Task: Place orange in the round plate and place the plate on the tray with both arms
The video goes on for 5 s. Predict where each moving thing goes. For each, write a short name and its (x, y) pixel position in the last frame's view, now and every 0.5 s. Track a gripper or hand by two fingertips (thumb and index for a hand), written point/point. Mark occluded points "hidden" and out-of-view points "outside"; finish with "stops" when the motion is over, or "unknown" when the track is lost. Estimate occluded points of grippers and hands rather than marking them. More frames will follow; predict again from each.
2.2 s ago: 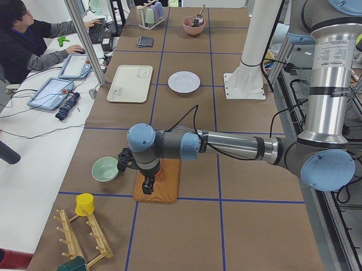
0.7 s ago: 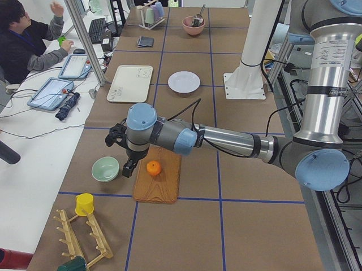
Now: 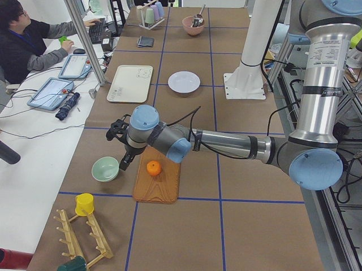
orange: (154, 168) (154, 168) (154, 168) (154, 168) (154, 168) (154, 167) (153, 162) (154, 138) (155, 115) (158, 94) (171, 87)
hand on the right: (94, 24)/(100, 20) (91, 23)/(96, 19) (86, 21)/(91, 18) (67, 21)/(68, 18) (47, 22)/(44, 17) (34, 22)/(28, 17) stops
robot's left gripper: (124, 168)/(136, 151) (134, 167)/(140, 151) (141, 175)/(146, 159) (146, 176)/(152, 161) (154, 177)/(158, 162) (155, 177)/(160, 163) (154, 173)/(158, 162) (149, 156)/(153, 146) (149, 125)/(152, 116) (163, 98)/(165, 89) (182, 88)/(183, 81)
robot's right gripper: (171, 9)/(169, 4) (170, 24)/(170, 20) (171, 34)/(172, 29) (172, 35)/(173, 30) (172, 35)/(173, 30) (172, 36)/(173, 31) (172, 36)/(173, 31) (172, 36)/(173, 31) (172, 37)/(172, 33) (172, 40)/(173, 36) (175, 49)/(178, 46)

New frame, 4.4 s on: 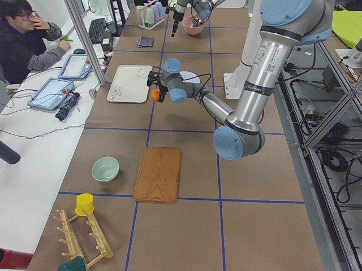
orange: (156, 95) (169, 88) (182, 81) stops
robot's left gripper: (161, 101)/(163, 92) (180, 89)/(181, 82) (186, 86)/(188, 79) (185, 86)/(187, 77) (179, 80)/(181, 70) (153, 91)/(158, 81) (118, 134)/(129, 121) (111, 187)/(121, 167) (115, 191)/(124, 171) stops
robot's right gripper: (172, 39)/(173, 35) (174, 47)/(177, 44) (178, 52)/(181, 50) (181, 54)/(184, 52) (183, 55)/(186, 53) (186, 56)/(190, 56) (190, 60)/(194, 60) (190, 68)/(195, 69) (190, 73)/(195, 73) (190, 76)/(196, 76) (190, 78)/(195, 78)

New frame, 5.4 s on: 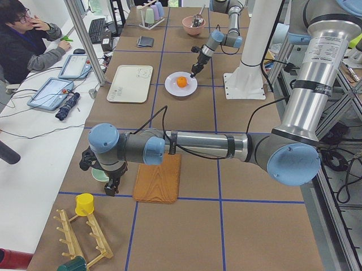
orange: (182, 82) (183, 83) (182, 84) (181, 83) (180, 82) (177, 83) (174, 85) (170, 84) (166, 81) (162, 77) (157, 74)
white round plate: (181, 84) (181, 84) (181, 83) (180, 83) (179, 83) (179, 82) (178, 81) (176, 80) (171, 77) (166, 73) (160, 69)
robot's right gripper: (191, 79)/(192, 79) (191, 79)/(192, 79) (190, 76)/(190, 76) (188, 74)/(188, 74) (187, 73)/(188, 73) (187, 72)/(187, 72) (186, 72)/(187, 72) (184, 69)/(184, 70) (181, 66)/(181, 67) (174, 62)/(174, 62) (158, 59)/(159, 59)

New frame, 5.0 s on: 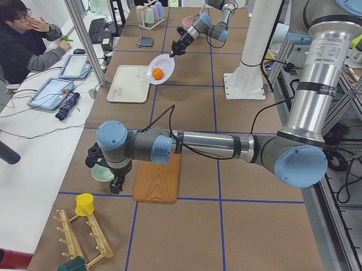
orange: (158, 74) (131, 75) (129, 76) (130, 78) stops
white round plate: (161, 69) (136, 70) (133, 73) (134, 75) (135, 78) stops
robot's left gripper: (121, 190)/(130, 170) (122, 189)/(131, 169) (122, 189)/(131, 168) (122, 188)/(131, 167) (125, 190)/(133, 170) (146, 198)/(152, 177) (157, 198)/(161, 177) (157, 198)/(162, 176) (157, 197)/(162, 176) (163, 205)/(168, 183) (164, 205)/(168, 183)
robot's right gripper: (159, 59)/(159, 59) (141, 65)/(141, 65) (140, 69)/(141, 70) (144, 70)/(150, 72) (159, 68)/(165, 64) (156, 53)/(159, 47) (158, 25)/(158, 20) (170, 10)/(169, 5) (177, 8)/(175, 3) (180, 8)/(178, 3) (181, 9)/(179, 4)

